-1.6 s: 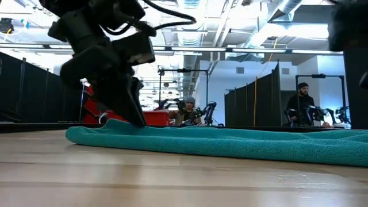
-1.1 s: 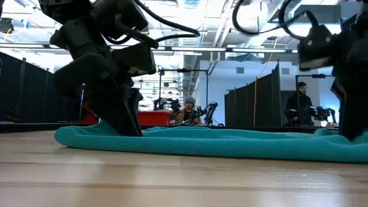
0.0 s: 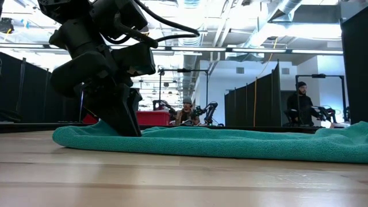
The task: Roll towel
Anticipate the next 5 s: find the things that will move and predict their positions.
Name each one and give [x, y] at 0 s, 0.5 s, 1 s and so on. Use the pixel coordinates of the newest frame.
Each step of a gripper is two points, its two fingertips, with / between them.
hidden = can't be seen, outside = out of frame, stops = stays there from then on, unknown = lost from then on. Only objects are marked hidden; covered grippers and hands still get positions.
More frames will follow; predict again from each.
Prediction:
teal towel: [224, 143] [224, 143] [224, 143] [224, 143] [226, 142] [231, 140] [237, 138] [247, 131] [230, 144] [224, 144] [222, 145]
robot's left gripper: [135, 143]/[131, 143] [134, 142]/[131, 143] [135, 142]/[132, 142] [135, 142]/[132, 142] [131, 144]/[127, 145] [135, 153]/[130, 154] [135, 158]/[131, 160] [136, 158]/[132, 159] [136, 156]/[132, 157] [119, 105]/[114, 101] [81, 146]/[76, 146]
robot's right gripper: outside outside outside outside outside outside outside outside outside outside outside/[367, 144]

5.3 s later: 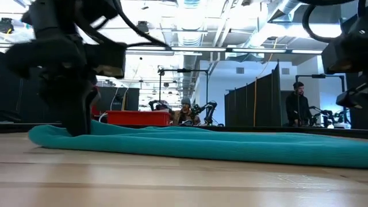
teal towel: [219, 145] [203, 147] [187, 149] [184, 149] [184, 149] [184, 149] [184, 149] [185, 150] [187, 150] [189, 151] [189, 139]
robot's left gripper: [79, 147]/[76, 147] [27, 153]/[19, 151] [23, 81]/outside [7, 80]/outside [15, 102]/outside [44, 103]/[19, 98] [28, 133]/outside [36, 139]/[6, 144] [32, 146]/outside [22, 162]/[15, 164] outside

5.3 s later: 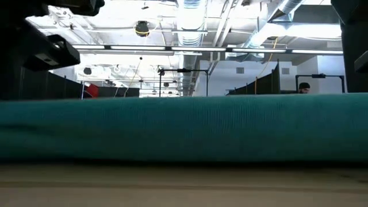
teal towel: [189, 129] [184, 122] [189, 131] [197, 136] [201, 136] [201, 136] [201, 136] [204, 137] [208, 138] stops
robot's left gripper: outside [41, 93]/[40, 93] [61, 129]/[61, 129] [80, 129]/[72, 129] [114, 89]/[104, 89] [109, 40]/[98, 32] [88, 91]/[69, 95] [94, 111]/[75, 117] [84, 140]/[69, 150] [91, 148]/[85, 153] [84, 149]/[83, 150]
robot's right gripper: outside outside outside outside outside/[367, 109] outside outside outside outside outside outside

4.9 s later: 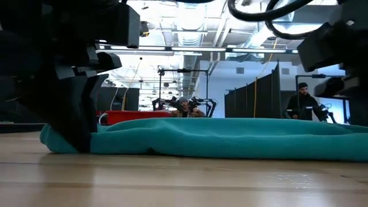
teal towel: [212, 139] [195, 138] [213, 131] [227, 128] [234, 130] [237, 131] [237, 131] [235, 132] [232, 135] [214, 136] [187, 137]
robot's left gripper: [88, 150]/[86, 151] [53, 132]/[51, 133] [91, 87]/[89, 86] [98, 121]/[97, 121] [120, 122]/[120, 121] [128, 114]/[122, 114] [141, 90]/[136, 89] [140, 122]/[134, 124] [141, 134]/[138, 137] [82, 144]/[75, 146] [100, 90]/[87, 89]
robot's right gripper: outside outside outside outside outside [365, 132]/[357, 133] [351, 82]/[339, 93] [357, 128]/[343, 130] [354, 135]/[340, 136] [364, 132]/[340, 134] [352, 96]/[328, 103]

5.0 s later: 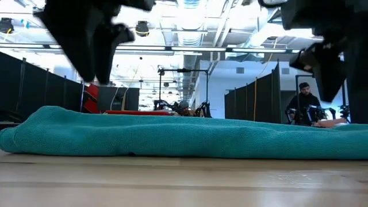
teal towel: [187, 137] [187, 137] [187, 137] [188, 137] [189, 137] [190, 138] [191, 138] [194, 135] [197, 127] [201, 118] [210, 122]
robot's left gripper: [100, 90]/[87, 89] [65, 30]/[36, 11] [38, 89]/[2, 89] [37, 138]/[1, 153] [49, 139]/[21, 153] [73, 135]/[51, 148] [76, 144]/[58, 159] [72, 148]/[68, 152] [25, 144]/[25, 144] [66, 67]/[66, 67] [91, 106]/[91, 106]
robot's right gripper: [352, 96]/[328, 103] outside outside outside/[353, 121] outside/[352, 137] outside/[352, 137] outside/[347, 136] outside/[361, 161] outside outside outside

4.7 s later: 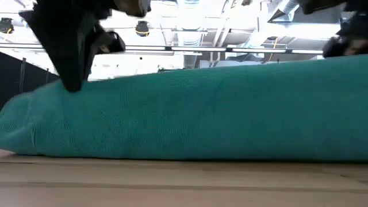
teal towel: [202, 115] [216, 127] [225, 130] [224, 131] [222, 131] [220, 131] [221, 131] [212, 129] [218, 129] [222, 129] [216, 129]
robot's left gripper: [75, 85]/[75, 85] [106, 111]/[106, 111] [130, 120]/[130, 120] [125, 105]/[122, 105] [136, 77]/[132, 73] [104, 136]/[98, 136] [117, 142]/[113, 142] [119, 140]/[117, 140] [129, 125]/[128, 125] [144, 111]/[144, 110] [139, 121]/[139, 120]
robot's right gripper: outside outside [335, 130]/[335, 131] [323, 108]/[321, 112] [300, 65]/[295, 75] [336, 138]/[329, 142] [330, 146]/[324, 150] [291, 139]/[289, 142] [298, 132]/[295, 135] [296, 122]/[293, 126] [294, 123]/[291, 126]

